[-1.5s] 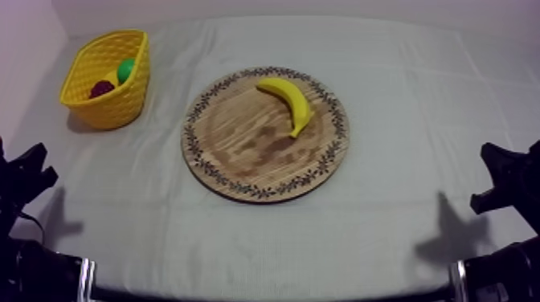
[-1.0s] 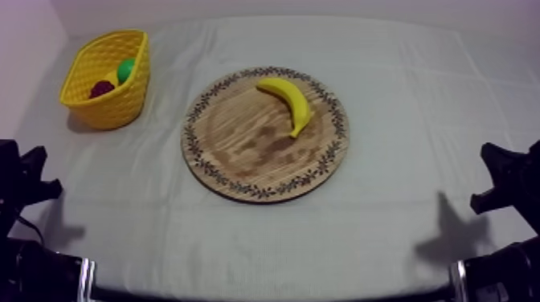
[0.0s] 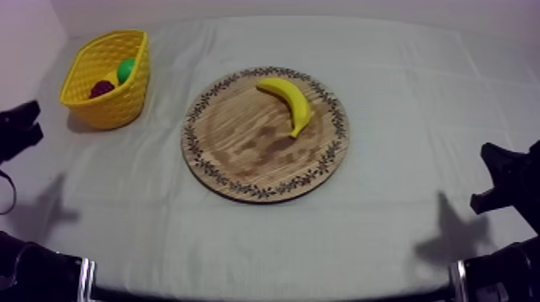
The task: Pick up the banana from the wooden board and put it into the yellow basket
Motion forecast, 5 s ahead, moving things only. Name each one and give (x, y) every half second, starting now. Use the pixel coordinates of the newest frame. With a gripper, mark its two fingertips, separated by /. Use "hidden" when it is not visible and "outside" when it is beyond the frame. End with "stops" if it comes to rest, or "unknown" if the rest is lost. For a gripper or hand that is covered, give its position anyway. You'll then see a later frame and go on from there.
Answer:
robot's left gripper: (34, 118)/(34, 118) (51, 53)/(51, 53) (85, 5)/(85, 5) outside outside (269, 27)/(269, 27) (294, 58)/(294, 58) (301, 68)/(301, 68) (298, 68)/(298, 68) (287, 69)/(287, 69) (277, 65)/(280, 64)

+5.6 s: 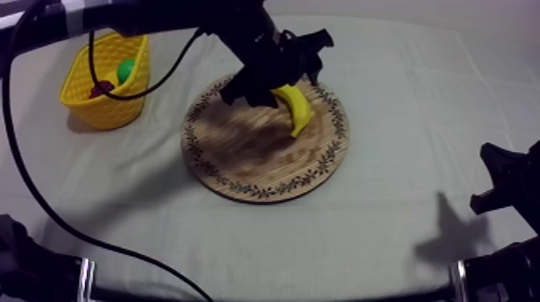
yellow banana: (292, 101) (292, 101) (292, 101) (293, 101) (296, 100) (296, 100) (296, 100) (292, 90) (270, 70) (198, 52) (123, 46)
robot's left gripper: (260, 93)/(302, 85) (268, 104)/(313, 97) (281, 110)/(322, 104) (287, 105)/(324, 98) (281, 102)/(316, 96) (286, 107)/(316, 102) (289, 106)/(308, 104) (284, 97)/(302, 96) (263, 77)/(282, 74) (191, 57)/(210, 51) (118, 57)/(136, 50)

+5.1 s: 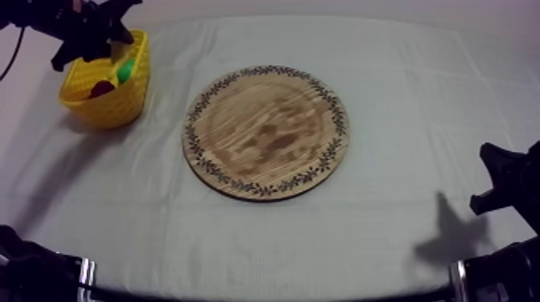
yellow banana: (108, 45) (84, 35) (79, 42) (80, 53) (84, 61) (95, 71) (109, 81) stops
robot's left gripper: (109, 55)/(127, 48) (83, 43)/(99, 36) (79, 48)/(95, 44) (79, 59)/(94, 57) (82, 69)/(97, 67) (81, 69)/(100, 66) (71, 73)/(106, 67) (64, 62)/(87, 57) (41, 73)/(42, 72) (18, 91)/(18, 91) (14, 124)/(14, 124)

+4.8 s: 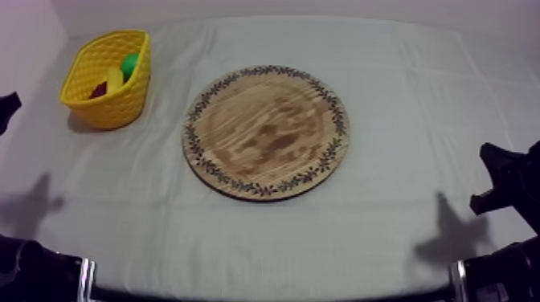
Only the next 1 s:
robot's left gripper: (11, 108)/(11, 108) (19, 141)/(19, 141) (13, 144)/(13, 144)

